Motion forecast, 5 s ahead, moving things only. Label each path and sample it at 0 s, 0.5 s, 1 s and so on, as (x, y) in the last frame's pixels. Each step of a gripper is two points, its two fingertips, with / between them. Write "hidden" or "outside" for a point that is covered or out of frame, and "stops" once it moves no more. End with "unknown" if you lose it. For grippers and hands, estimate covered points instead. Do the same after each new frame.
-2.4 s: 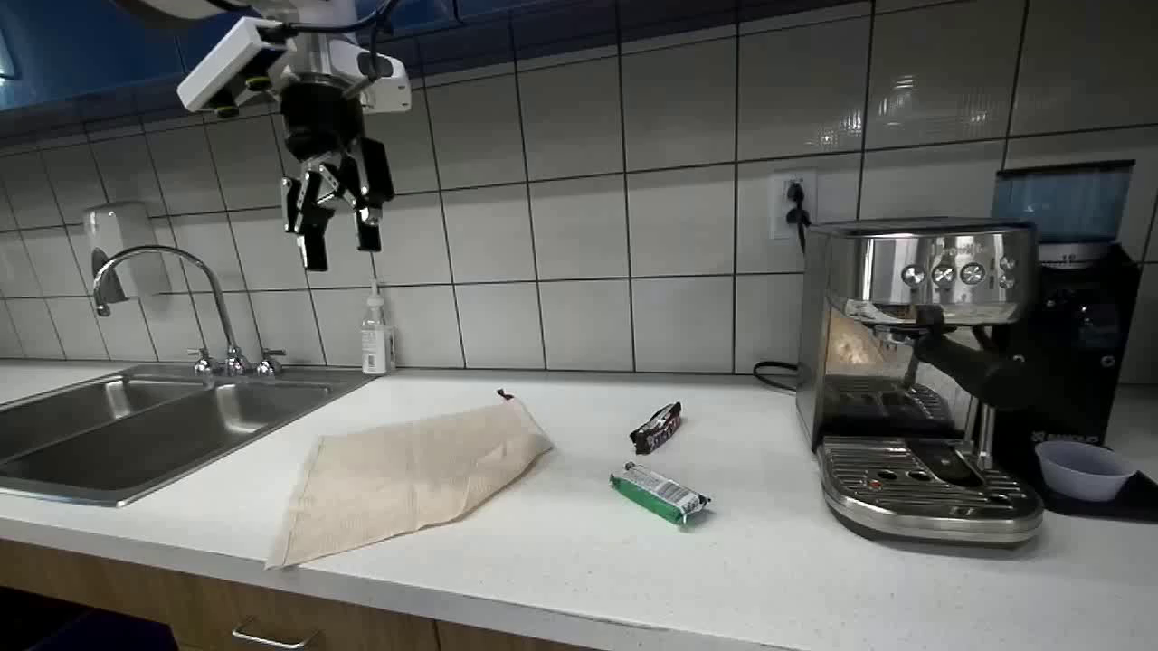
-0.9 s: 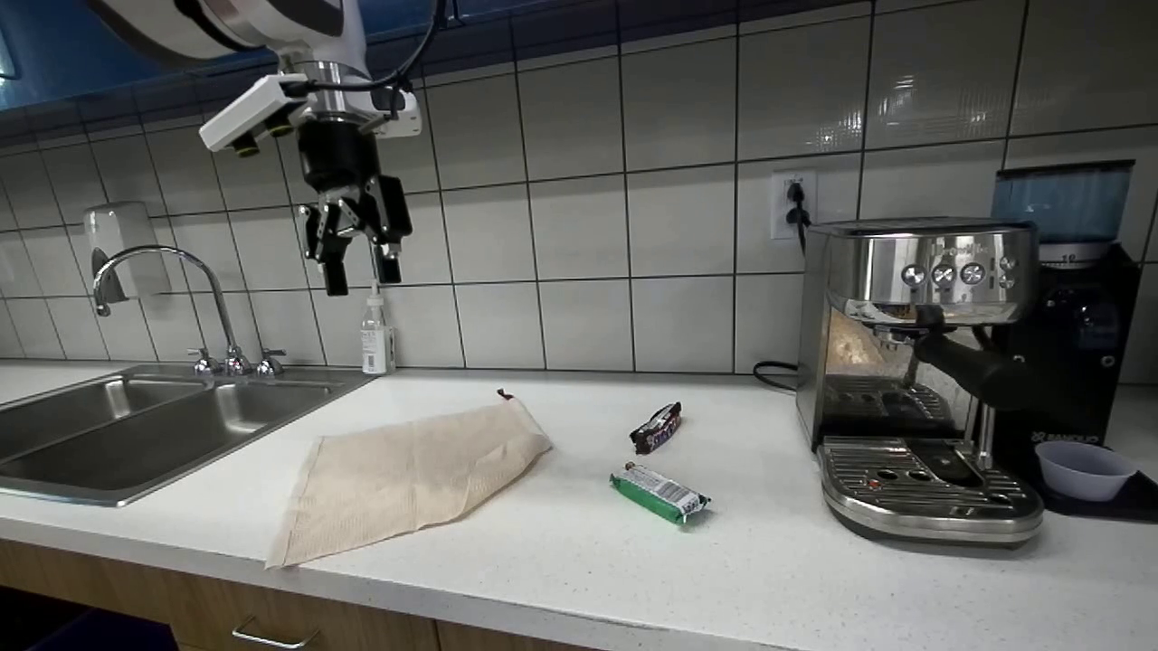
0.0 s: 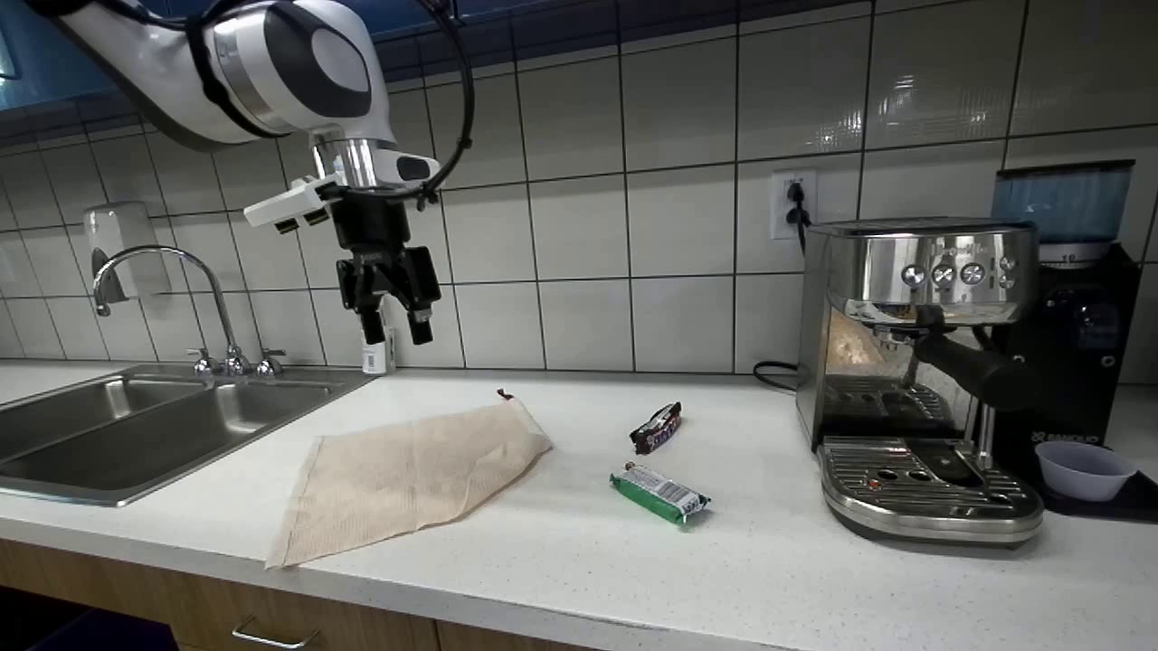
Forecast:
gripper: (424, 342)/(377, 343) (444, 363)/(400, 360) (463, 384)/(424, 377) (482, 401)/(450, 390) (504, 423)/(476, 411) (518, 444)/(493, 432) (530, 454)/(507, 442) (538, 457)/(515, 444) (541, 461)/(519, 448) (539, 465)/(517, 452) (531, 465)/(511, 452)

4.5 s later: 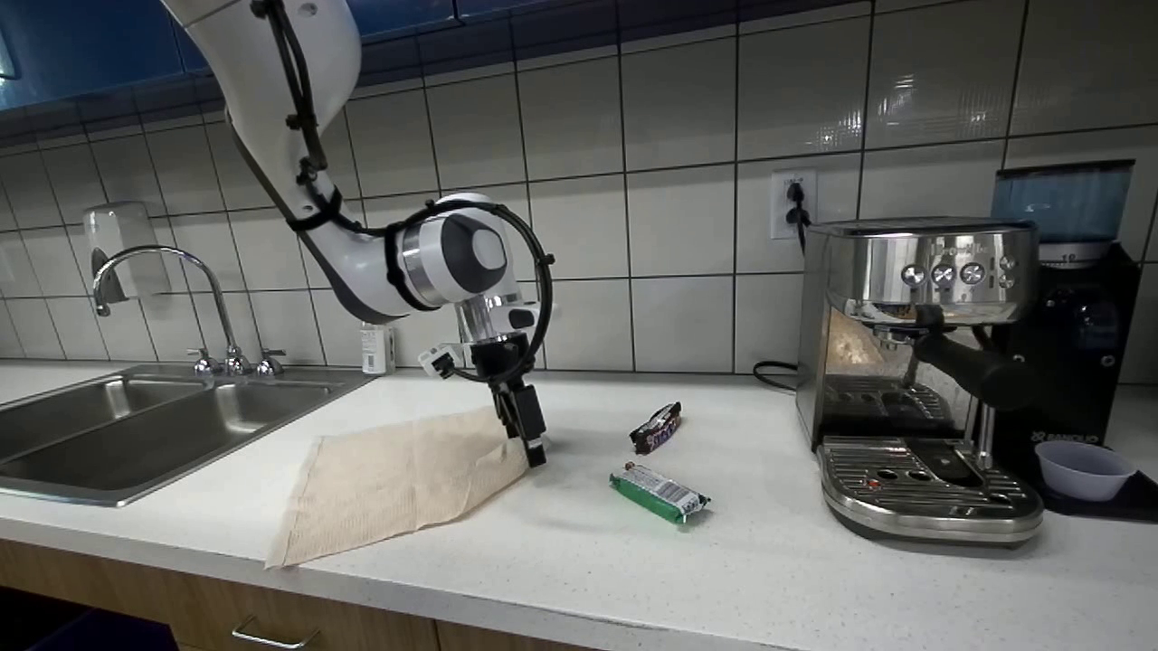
beige cloth bag: (402, 477) (401, 478) (396, 481) (393, 482) (390, 481) (389, 476) (386, 471) (384, 466) (381, 461) (378, 457) (374, 452)
gripper: (539, 465)/(518, 452) (532, 465)/(511, 451) (522, 475)/(511, 467) (511, 477)/(511, 476) (505, 464)/(505, 464) (484, 432)/(483, 432) (448, 420)/(447, 419) (420, 404)/(420, 403) (394, 391)/(393, 390) (383, 385)/(383, 385) (365, 382)/(364, 382)

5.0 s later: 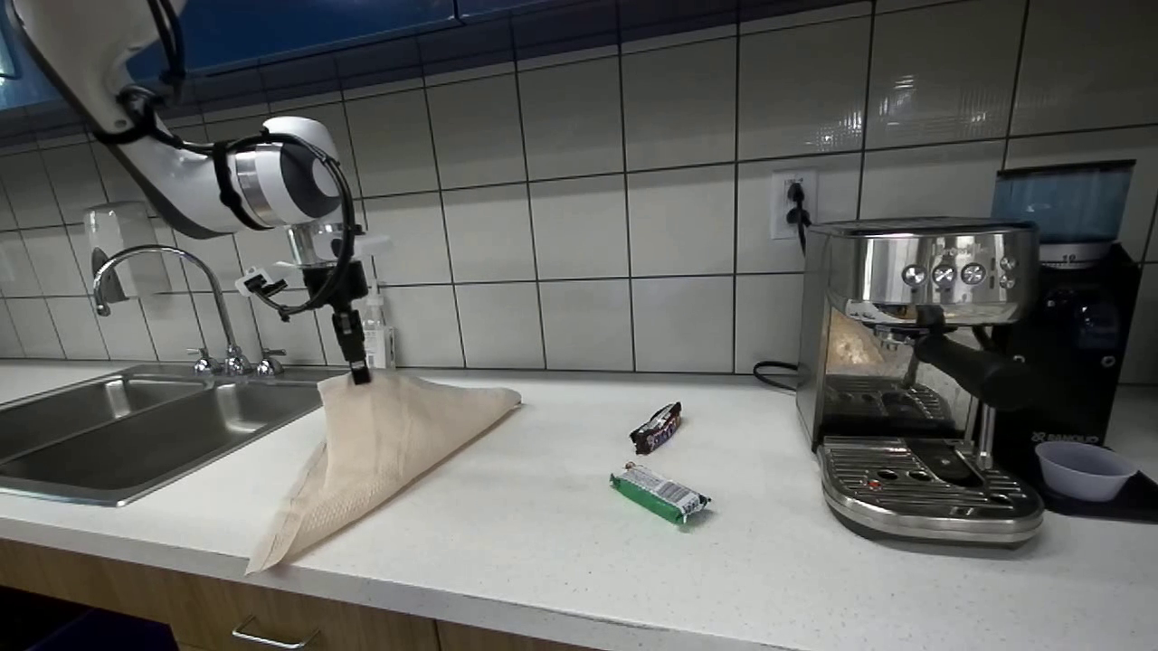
beige cloth bag: (374, 452) (368, 453) (362, 453) (356, 454) (354, 456) (354, 459) (355, 462) (357, 466) stops
gripper: (365, 382)/(364, 382) (340, 381)/(340, 381) (330, 385)/(330, 385) (327, 388)/(327, 387) (321, 388)/(321, 388) (321, 395)/(321, 395) (324, 402)/(325, 402) (332, 409)/(332, 408) (338, 414)/(338, 413) (339, 416)/(344, 413) (334, 412)/(348, 403)

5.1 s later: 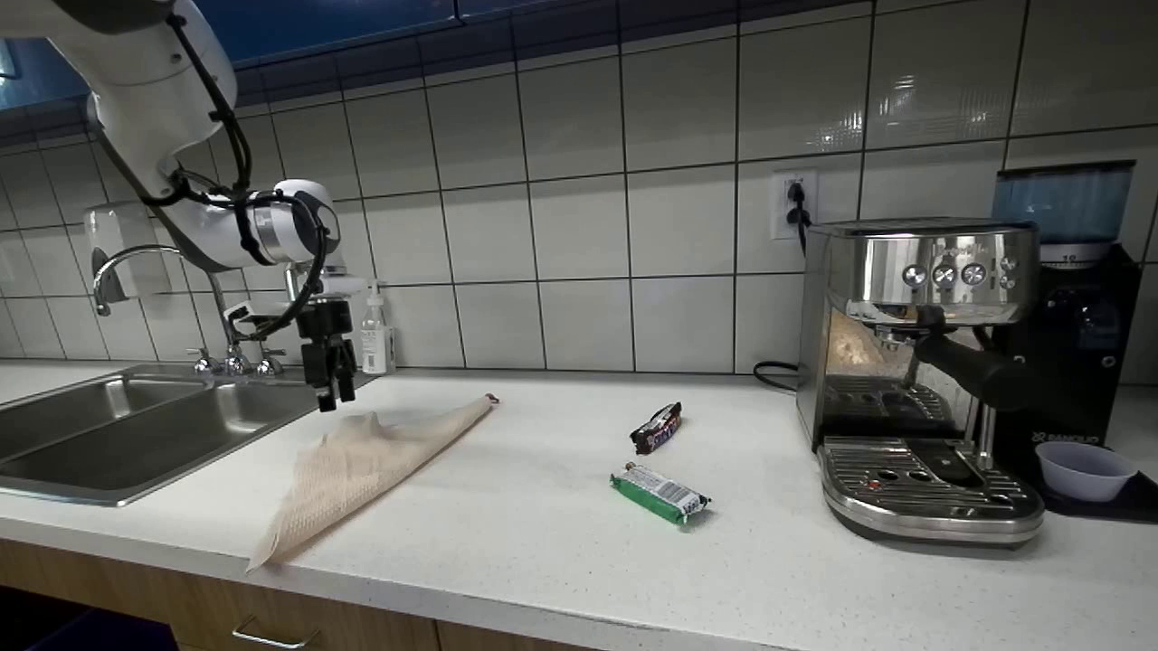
gripper: (333, 411)/(348, 402) (326, 405)/(342, 396) (311, 409)/(330, 400) (304, 420)/(316, 414) (297, 437)/(300, 433) (282, 459)/(280, 455) (265, 487)/(262, 480) (263, 502)/(262, 492) (267, 511)/(258, 498) stops

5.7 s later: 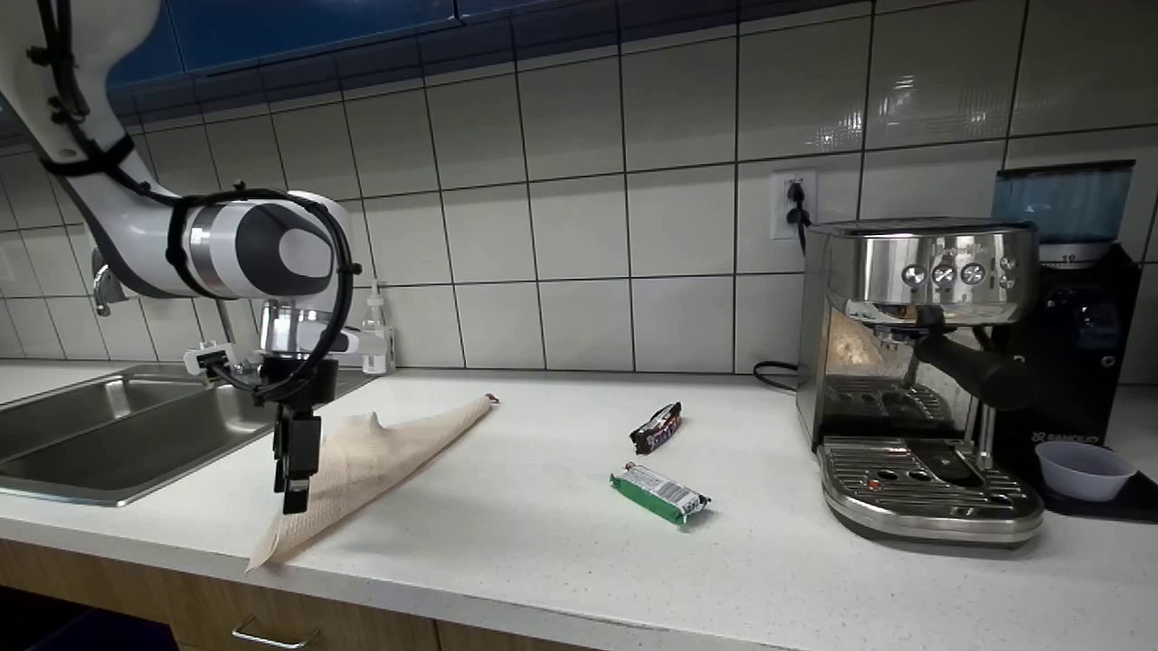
gripper: (297, 511)/(283, 492) (303, 521)/(287, 499) (301, 533)/(284, 506) (287, 543)/(271, 511) (279, 553)/(271, 514) (274, 562)/(268, 519) (268, 573)/(262, 529) (265, 573)/(260, 528) (263, 577)/(259, 530) (262, 583)/(258, 535) (262, 577)/(259, 545)

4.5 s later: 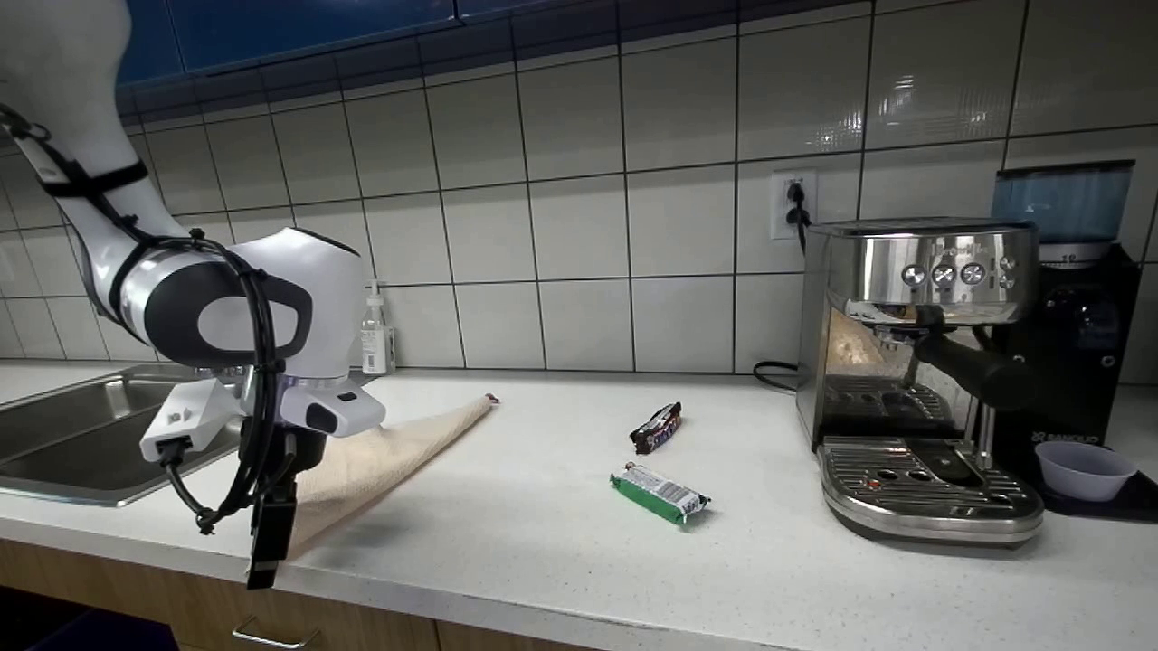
gripper: (262, 583)/(258, 535) (262, 579)/(259, 544) (258, 566)/(257, 560) (257, 566)/(256, 561) (258, 563)/(257, 559) (268, 533)/(267, 529) (276, 517)/(274, 513) (286, 500)/(284, 496) (289, 483)/(287, 479) (292, 463)/(291, 460) (301, 444)/(300, 441)

